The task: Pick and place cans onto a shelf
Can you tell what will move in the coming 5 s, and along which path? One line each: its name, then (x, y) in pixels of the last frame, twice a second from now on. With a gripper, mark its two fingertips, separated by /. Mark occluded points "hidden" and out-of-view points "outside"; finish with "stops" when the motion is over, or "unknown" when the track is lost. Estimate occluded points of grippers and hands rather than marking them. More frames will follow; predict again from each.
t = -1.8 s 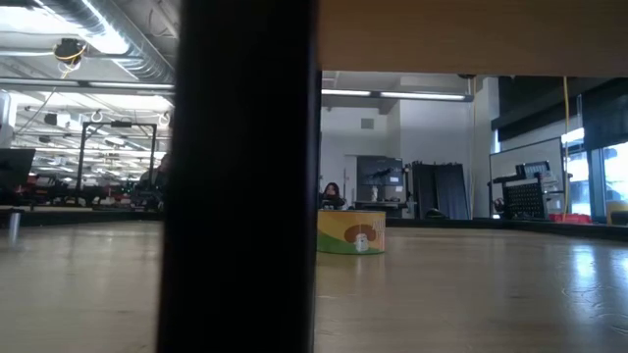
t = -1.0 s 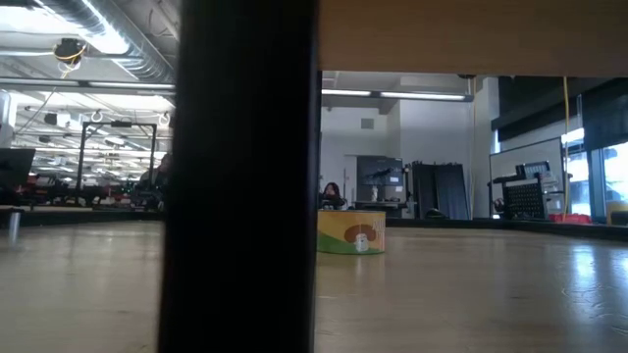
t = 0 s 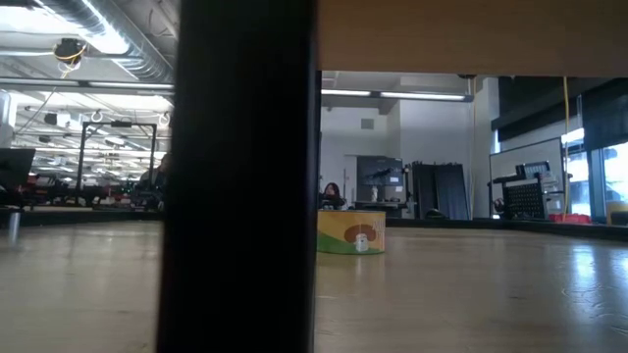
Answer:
wooden shelf with black metal frame: (391, 98) (391, 98) (376, 98) (354, 98) stops

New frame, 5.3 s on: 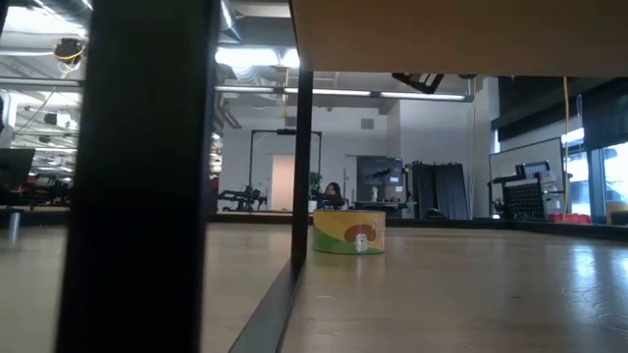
right gripper: (426, 93)/(433, 93) (417, 89)/(424, 89) (396, 85)/(402, 85) (381, 84)/(386, 84) (374, 84)/(379, 84) (372, 92)/(378, 92) stops

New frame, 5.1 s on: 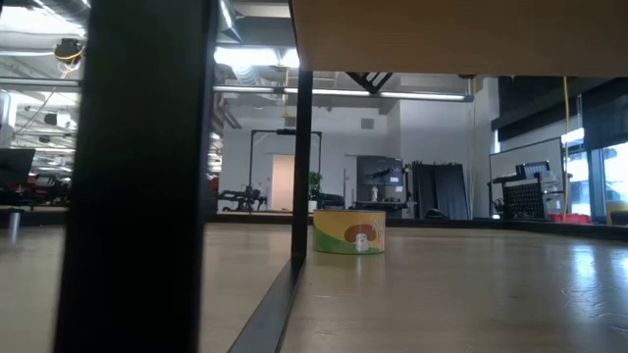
right gripper: (370, 93)/(376, 93) (370, 90)/(376, 90) (370, 88)/(376, 88) (370, 87)/(376, 87) (371, 88)/(377, 88) (371, 88)/(377, 88) (368, 83)/(374, 83) (365, 76)/(371, 76) (362, 70)/(368, 70) (357, 76)/(362, 76) (352, 77)/(357, 77)

